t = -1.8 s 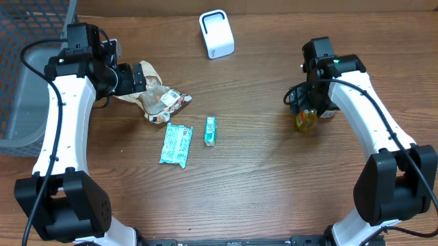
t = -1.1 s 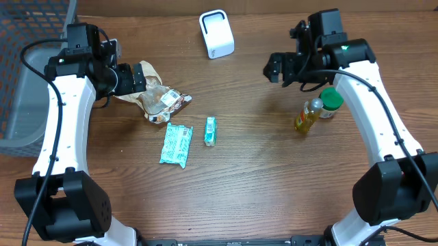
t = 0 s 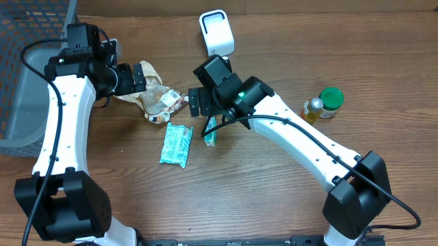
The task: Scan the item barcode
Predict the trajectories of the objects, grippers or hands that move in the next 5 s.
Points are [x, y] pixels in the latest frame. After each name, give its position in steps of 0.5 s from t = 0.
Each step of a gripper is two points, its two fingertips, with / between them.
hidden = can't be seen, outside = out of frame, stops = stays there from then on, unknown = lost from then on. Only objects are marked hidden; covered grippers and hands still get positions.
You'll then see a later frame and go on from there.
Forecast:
small teal tissue pack: [210, 131] [210, 131] [210, 131] [210, 131] [210, 131] [210, 131] [210, 131] [222, 129] [231, 127] stops
robot's right gripper: [195, 103]/[228, 99] [196, 106]/[230, 104] [199, 109]/[233, 111] [199, 114]/[230, 118] [200, 132]/[226, 134] [206, 130]/[223, 131] [206, 131]/[219, 132] [228, 132]/[235, 132] [231, 125]/[239, 125] [224, 123]/[243, 124] [234, 128]/[237, 128]

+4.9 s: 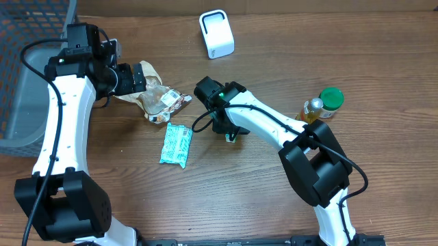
robot's right gripper: [228, 128]/[242, 128] [225, 128]/[245, 129] [227, 133]/[238, 133] [217, 118]/[244, 122] [240, 94]/[264, 102] [254, 113]/[254, 113] [252, 134]/[252, 134] [248, 138]/[248, 138] [246, 136]/[246, 136] [239, 133]/[239, 133] [240, 132]/[240, 132]

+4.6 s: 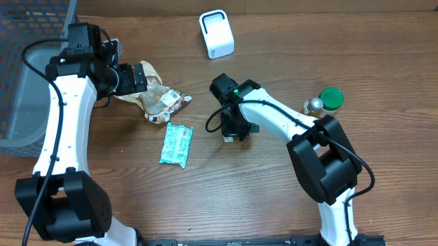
small teal tissue pack: [229, 128] [229, 128] [229, 128] [229, 128] [229, 128] [226, 128] [215, 128] stops
robot's right gripper: [239, 134]/[239, 134] [241, 132]/[241, 132] [242, 125]/[242, 125] [239, 122]/[239, 122] [241, 127]/[241, 127] [232, 125]/[232, 125] [227, 125]/[231, 126] [223, 126]/[229, 126] [222, 126]/[228, 126] [220, 129]/[227, 130] [218, 129]/[227, 130]

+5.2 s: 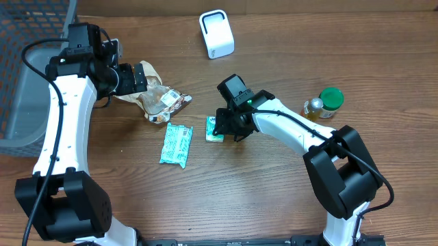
robot's right gripper: [218, 129]/[227, 130] [217, 135]/[223, 136] stops

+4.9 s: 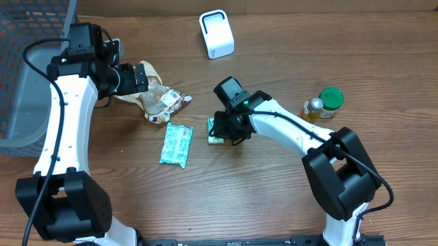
small teal tissue pack: [216, 131] [217, 128] [228, 109] [230, 51] [223, 28] [215, 14] [216, 14] [218, 16] [227, 16] hidden [269, 125]
robot's right gripper: [221, 135]/[221, 135] [221, 134]/[221, 134] [232, 118]/[232, 118] [236, 59]/[236, 59] [231, 29]/[231, 29] [224, 19]/[224, 19] [223, 19]/[223, 19] [224, 21]/[224, 21] [234, 23]/[234, 23] [265, 78]/[265, 78] [275, 127]/[275, 127]

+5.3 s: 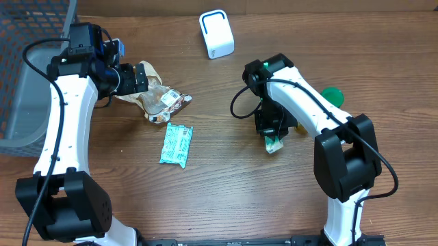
small teal tissue pack: [273, 141] [279, 150] stops
robot's right gripper: [277, 140]/[279, 140] [270, 139]/[281, 138] [214, 130]/[225, 131] [162, 142]/[179, 138] [164, 125]/[183, 121] [169, 129]/[190, 124] [168, 129]/[191, 124] [165, 130]/[194, 123] stops

